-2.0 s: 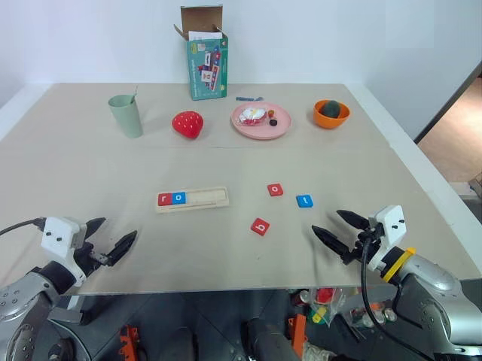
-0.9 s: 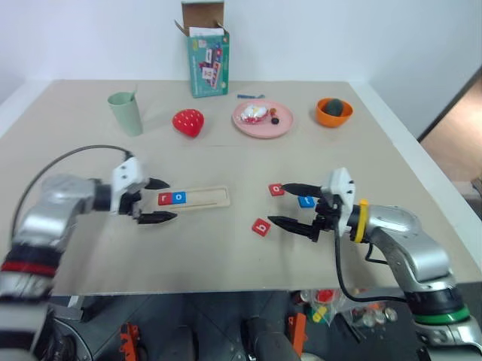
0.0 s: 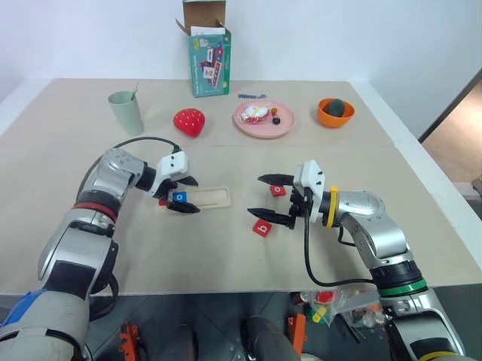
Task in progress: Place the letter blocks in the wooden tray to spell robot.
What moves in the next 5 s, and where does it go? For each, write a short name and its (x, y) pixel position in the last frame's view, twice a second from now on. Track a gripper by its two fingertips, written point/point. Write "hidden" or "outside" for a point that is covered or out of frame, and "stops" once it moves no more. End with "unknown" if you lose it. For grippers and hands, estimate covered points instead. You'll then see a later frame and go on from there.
wooden tray: (193, 200) (195, 199) (194, 198) (206, 221) (222, 230) stops
red letter r block: (165, 199) (166, 199) (166, 199) (177, 218) (192, 227) stops
blue letter o block: (178, 198) (181, 197) (179, 196) (191, 217) (208, 227) stops
red letter b block: (262, 228) (262, 228) (262, 228) (262, 228) (269, 227) (269, 227) (267, 226) (267, 224) (267, 219) (278, 204) (276, 214)
left gripper: (199, 185)/(200, 211) (200, 186)/(203, 211) (197, 186)/(203, 208) (213, 208)/(213, 235) (229, 217)/(230, 244) (229, 217)/(231, 248) (219, 210)/(225, 242) (208, 200)/(221, 231) (207, 203)/(222, 234) (214, 206)/(229, 236) (215, 205)/(230, 235)
right gripper: (258, 178)/(247, 210) (256, 178)/(246, 209) (256, 179)/(246, 209) (262, 181)/(253, 212) (264, 182)/(255, 212) (273, 190)/(266, 222) (271, 201)/(269, 232) (268, 208)/(266, 232) (269, 211)/(267, 225) (283, 201)/(272, 208) (293, 187)/(266, 202)

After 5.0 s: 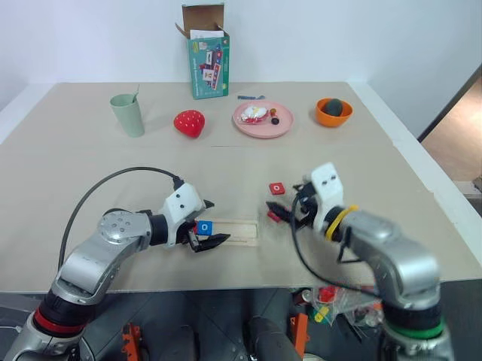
red letter b block: (276, 214) (275, 214) (275, 214) (275, 215) (276, 219) (276, 223) (274, 223) (273, 221) (237, 225) (228, 221) (217, 226)
left gripper: (215, 205)/(230, 235) (218, 209)/(233, 240) (218, 210)/(234, 241) (219, 210)/(235, 241) (221, 212)/(237, 242) (222, 211)/(237, 242) (221, 210)/(237, 240) (198, 208)/(215, 238) (174, 205)/(188, 238) (176, 214)/(193, 245) (171, 212)/(188, 242)
right gripper: (293, 187)/(266, 202) (276, 188)/(274, 216) (269, 194)/(276, 225) (269, 201)/(274, 230) (272, 208)/(272, 236) (278, 214)/(276, 241) (272, 215)/(271, 231) (272, 213)/(271, 228) (235, 217)/(234, 232) (227, 212)/(225, 228) (216, 217)/(214, 232)

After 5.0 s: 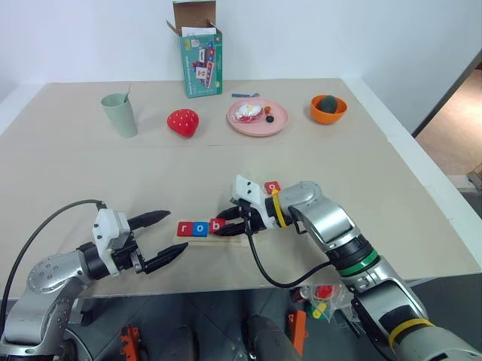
left gripper: (171, 212)/(188, 242) (172, 211)/(191, 241) (172, 211)/(191, 242) (175, 213)/(193, 244) (175, 213)/(193, 244) (178, 211)/(195, 243) (178, 214)/(195, 247) (178, 215)/(196, 247) (180, 216)/(198, 249) stops
right gripper: (216, 217)/(214, 232) (213, 220)/(211, 236) (213, 220)/(211, 236) (212, 217)/(209, 242) (215, 209)/(212, 239) (221, 228)/(220, 235) (218, 229)/(216, 234) (217, 226)/(215, 231) (217, 225)/(215, 230) (216, 225)/(214, 230) (216, 219)/(214, 225)

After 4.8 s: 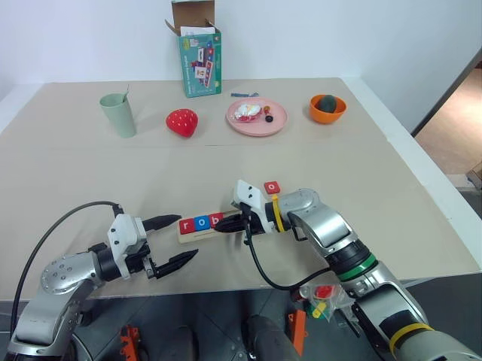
red letter o block: (272, 187) (272, 187) (272, 187) (272, 187) (272, 187) (270, 188) (266, 203) (266, 207) stops
left gripper: (182, 217)/(199, 250) (182, 217)/(199, 250) (184, 221)/(201, 254) (188, 222)/(204, 256) (189, 221)/(205, 255) (188, 221)/(205, 255) (188, 222)/(204, 257) (186, 223)/(204, 257) (194, 218)/(209, 254) (192, 221)/(208, 256) (190, 221)/(206, 257)
right gripper: (215, 224)/(213, 229) (218, 212)/(216, 220) (264, 169)/(244, 174) (284, 165)/(258, 170) (281, 181)/(261, 185) (277, 186)/(262, 191) (273, 199)/(260, 207) (284, 188)/(262, 200) (266, 190)/(261, 216) (260, 194)/(264, 222) (260, 194)/(263, 221)

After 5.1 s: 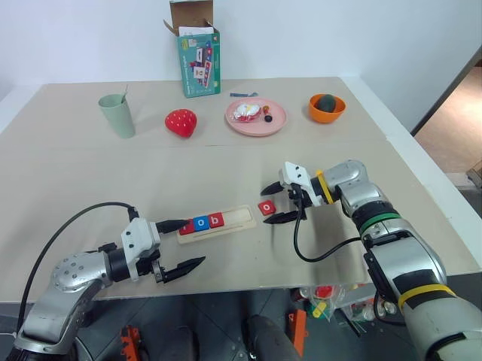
red letter o block: (267, 208) (266, 211) (266, 214) (266, 220) (267, 224) (268, 223) (237, 211) (230, 211) (230, 213) stops
right gripper: (261, 194)/(263, 221) (261, 200)/(265, 228) (262, 206)/(267, 235) (263, 212)/(268, 240) (265, 216)/(267, 237) (267, 216)/(267, 231) (235, 203)/(238, 218) (228, 202)/(231, 218) (227, 205)/(230, 221) (227, 199)/(229, 216) (231, 159)/(225, 180)

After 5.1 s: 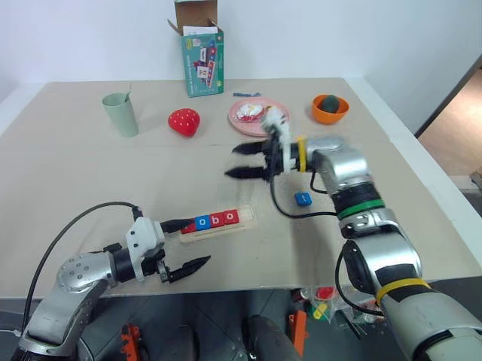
blue letter t block: (301, 199) (301, 198) (300, 198) (293, 201) (278, 209) (268, 214) stops
left gripper: (194, 220)/(211, 256) (214, 221)/(228, 259) (219, 214)/(233, 251) (219, 215)/(233, 253) (218, 218)/(231, 256) (217, 220)/(231, 258) (218, 220)/(231, 257) (214, 225)/(229, 262) (213, 223)/(228, 262) (215, 224)/(229, 263) (217, 226)/(230, 265)
right gripper: (232, 150)/(224, 173) (300, 167)/(275, 176) (314, 187)/(291, 189) (303, 194)/(281, 198) (285, 203)/(269, 210) (276, 202)/(262, 214) (280, 171)/(265, 196) (261, 197)/(266, 225) (263, 198)/(266, 225) (264, 203)/(269, 233) (267, 208)/(273, 239)

